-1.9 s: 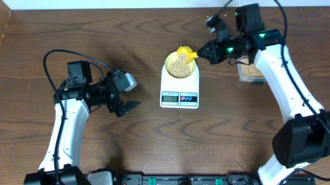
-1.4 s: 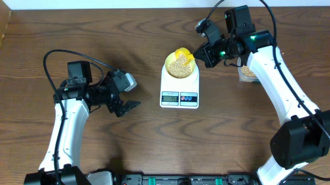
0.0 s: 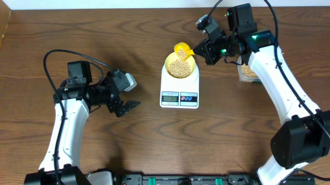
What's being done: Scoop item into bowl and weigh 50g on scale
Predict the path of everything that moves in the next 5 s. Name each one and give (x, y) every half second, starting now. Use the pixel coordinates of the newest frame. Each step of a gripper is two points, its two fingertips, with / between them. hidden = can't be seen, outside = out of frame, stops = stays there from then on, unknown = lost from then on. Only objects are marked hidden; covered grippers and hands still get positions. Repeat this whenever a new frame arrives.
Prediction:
yellow measuring scoop: (187, 51) (187, 51) (187, 51) (186, 50) (187, 48) (194, 47) (198, 45) (209, 41) (233, 40) (264, 53) (274, 61)
robot's right gripper: (194, 51)/(194, 51) (194, 51)/(194, 51) (194, 51)/(194, 51) (194, 50)/(194, 50) (193, 50)/(193, 50) (204, 48)/(204, 48) (209, 44)/(209, 44) (214, 41)/(214, 41) (245, 41)/(245, 41) (275, 55)/(275, 55) (282, 60)/(282, 60)

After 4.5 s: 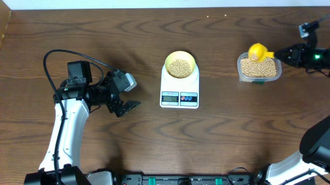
yellow measuring scoop: (264, 53) (274, 61) hidden hidden hidden (271, 61) (265, 60) (266, 69) (265, 72) stops
robot's right gripper: (275, 55)/(275, 55) (282, 60)/(282, 60) (266, 59)/(266, 59) (261, 58)/(261, 58) (258, 59)/(258, 59) (275, 59)/(275, 59) (270, 58)/(270, 59) (267, 70)/(274, 83) (269, 74)/(283, 96) (275, 59)/(296, 76) (267, 50)/(295, 56)

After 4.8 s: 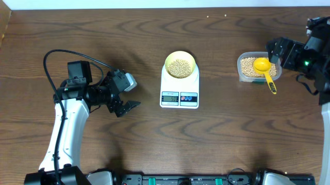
robot's left gripper: (127, 80)/(138, 102) (127, 80)/(138, 102) (127, 80)/(138, 102) (127, 81)/(138, 102) (127, 80)/(138, 102) (127, 81)/(138, 102) (127, 80)/(138, 102) (127, 80)/(138, 102) (124, 82)/(135, 103) (115, 74)/(129, 94) (86, 70)/(113, 73)
robot's right gripper: (268, 44)/(296, 51) (266, 54)/(294, 61) (268, 46)/(302, 46) (261, 67)/(296, 65) (253, 92)/(286, 90) (251, 99)/(283, 98) (247, 104)/(276, 102) stops

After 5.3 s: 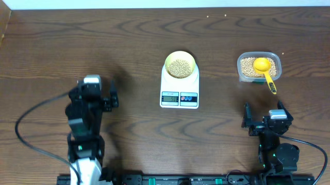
robot's left gripper: (83, 81)/(111, 82) (84, 97)/(112, 96) (88, 105)/(115, 104) (84, 106)/(112, 104) stops

